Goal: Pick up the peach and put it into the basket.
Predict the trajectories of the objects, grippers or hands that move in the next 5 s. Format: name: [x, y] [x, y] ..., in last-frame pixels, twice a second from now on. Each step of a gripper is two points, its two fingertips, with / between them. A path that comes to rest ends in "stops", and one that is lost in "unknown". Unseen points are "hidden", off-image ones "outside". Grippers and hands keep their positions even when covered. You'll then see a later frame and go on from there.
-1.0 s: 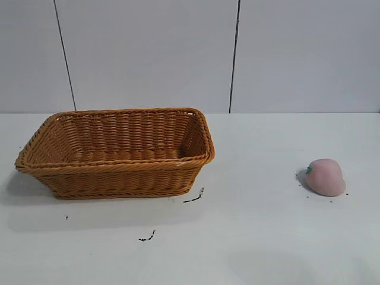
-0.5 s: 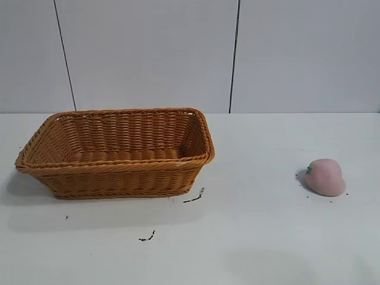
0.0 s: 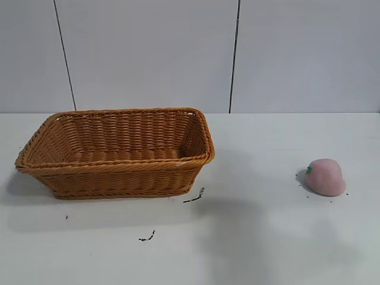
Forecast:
pink peach: [325, 177] [325, 177] [325, 177] [324, 176] [331, 143] [312, 67] [208, 29] [138, 115] [143, 150] stops
black robot gripper: outside [347, 100]/[379, 101] [317, 161]/[366, 163] [315, 176]/[353, 177] [331, 144]/[345, 138] [310, 67]/[326, 60] [205, 29]/[221, 21] [135, 118]/[148, 110] [128, 146]/[158, 139] [150, 96]/[201, 90] [286, 70]/[336, 72]

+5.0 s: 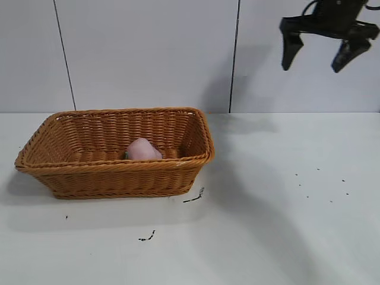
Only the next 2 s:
black robot gripper: [286, 70]/[336, 72] [311, 61]/[365, 66] [372, 54]/[379, 58] outside outside

